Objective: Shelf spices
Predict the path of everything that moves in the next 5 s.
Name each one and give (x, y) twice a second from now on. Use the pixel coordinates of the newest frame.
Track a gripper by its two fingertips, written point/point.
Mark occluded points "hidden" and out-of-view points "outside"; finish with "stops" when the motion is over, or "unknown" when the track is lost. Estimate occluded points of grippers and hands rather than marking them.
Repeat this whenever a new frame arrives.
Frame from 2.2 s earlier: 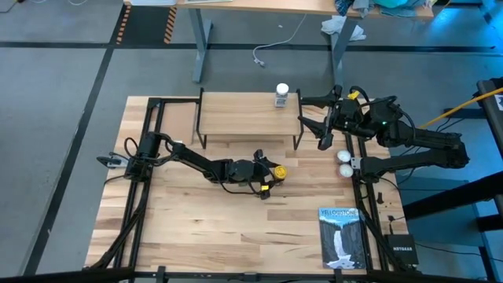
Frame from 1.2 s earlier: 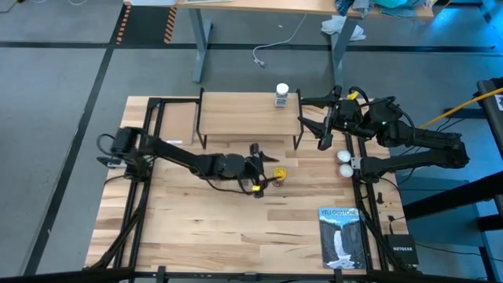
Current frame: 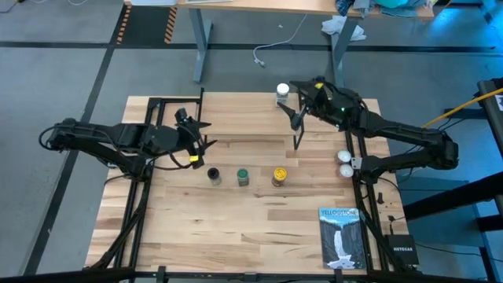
white-capped spice bottle: (281, 95) (281, 95) (281, 95) (281, 95) (281, 95) (281, 95) (276, 91) (277, 89) (291, 115) (293, 152) (297, 169)
robot's left gripper: (212, 124)/(217, 139) (203, 117)/(211, 131) (199, 116)/(206, 130) (199, 117)/(206, 131) (199, 117)/(206, 131) (199, 117)/(206, 131) (199, 117)/(206, 131) (199, 119)/(206, 133) (204, 123)/(210, 137) stops
robot's right gripper: (278, 102)/(291, 82) (278, 96)/(290, 79) (274, 95)/(285, 78) (280, 95)/(289, 79) (278, 97)/(287, 83) (279, 94)/(283, 86) (274, 94)/(278, 85) (271, 82)/(276, 70) (291, 121)/(295, 107) (292, 155)/(297, 143) (298, 177)/(299, 164)

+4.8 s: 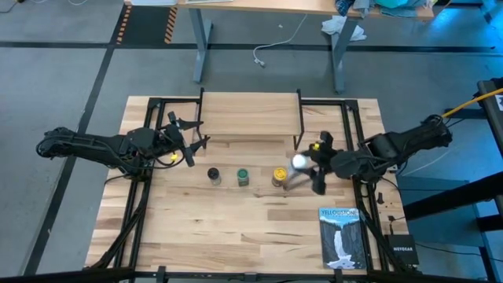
white-capped spice bottle: (296, 165) (296, 169) (288, 148) (283, 134) (282, 135) (289, 149) (303, 159) (305, 170) (306, 176) stops
robot's right gripper: (295, 169)/(298, 156) (297, 174)/(299, 162) (286, 145)/(294, 137) (281, 130)/(290, 126) (280, 131)/(289, 126) (280, 147)/(288, 140) (301, 154)/(308, 145) (301, 172)/(306, 162) (303, 177)/(307, 169) (305, 177)/(309, 169) (304, 182)/(310, 169)

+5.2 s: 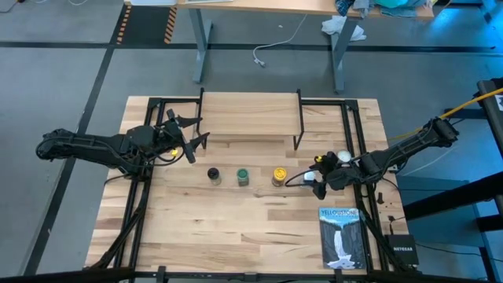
robot's left gripper: (203, 118)/(209, 132) (203, 118)/(209, 132) (215, 133)/(218, 147) (225, 153)/(225, 154) (232, 173)/(232, 173) (237, 174)/(237, 174) (238, 167)/(238, 167) (242, 172)/(242, 173) (244, 166)/(240, 182) (244, 167)/(241, 183) (247, 175)/(245, 186)
robot's right gripper: (304, 181)/(310, 169) (299, 176)/(305, 161) (293, 168)/(297, 157) (288, 173)/(288, 172) (280, 180)/(280, 180) (277, 178)/(277, 178) (282, 170)/(282, 170) (287, 159)/(287, 159) (294, 152)/(294, 152) stops

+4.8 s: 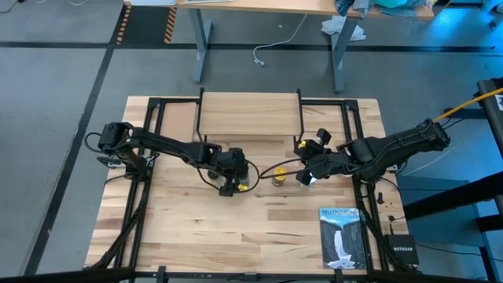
yellow-capped spice jar: (279, 177) (279, 177) (279, 177) (279, 177) (279, 177) (279, 177) (279, 177) (279, 177) (271, 179) (261, 183) (257, 184)
green-capped spice jar: (243, 178) (247, 182) (254, 191) (258, 197) stops
robot's left gripper: (245, 170)/(242, 185) (252, 178)/(250, 187) (260, 185)/(257, 195) (265, 192)/(261, 202) (263, 192)/(259, 205) (259, 179)/(254, 194) (245, 153)/(244, 169) (233, 139)/(235, 154) stops
robot's right gripper: (294, 152)/(294, 152) (295, 152)/(295, 152) (295, 151)/(295, 151) (294, 152)/(294, 152) (294, 152)/(295, 152) (291, 162)/(291, 161) (291, 174)/(291, 174) (289, 176)/(289, 176) (279, 179)/(279, 179) (267, 179)/(267, 179) (263, 179)/(263, 178)

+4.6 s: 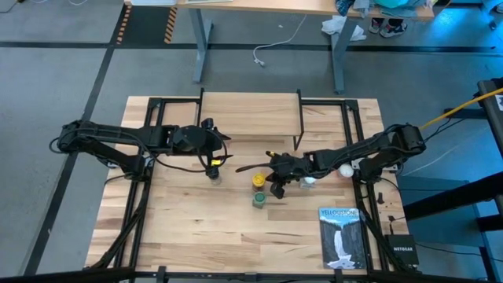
robot's left gripper: (231, 138)/(233, 154) (231, 140)/(233, 155) (240, 155)/(239, 170) (244, 165)/(242, 181) (254, 180)/(250, 192) (254, 184)/(254, 185) (255, 182)/(255, 182) (257, 182)/(257, 182) (257, 183)/(257, 183) (256, 187)/(256, 187) (252, 190)/(252, 190)
robot's right gripper: (266, 179)/(266, 179) (261, 179)/(261, 179) (257, 167)/(257, 167) (266, 144)/(266, 143) (287, 128)/(287, 128) (292, 125)/(292, 125) (292, 125)/(292, 125) (292, 125)/(292, 125) (292, 126)/(292, 125) (292, 126)/(292, 126) (290, 131)/(290, 131)

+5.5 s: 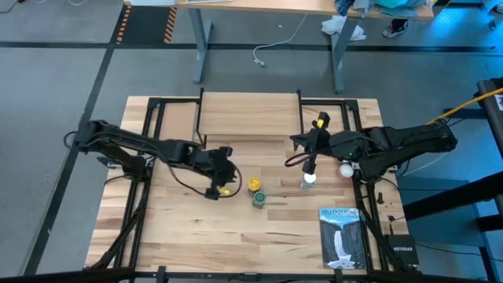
black-capped spice jar: hidden (215, 176) (215, 176) (216, 169) (218, 153) (221, 131) (224, 101) (225, 77) (222, 76) (225, 76) (228, 77)
robot's left gripper: (237, 179)/(236, 181) (218, 170)/(213, 186) (216, 167)/(212, 183) (217, 168)/(215, 178) (216, 160)/(215, 169) (217, 106)/(218, 117) (210, 81)/(213, 90) (209, 82)/(212, 90) (207, 84)/(211, 92) (209, 87)/(212, 94) (211, 87)/(214, 95)

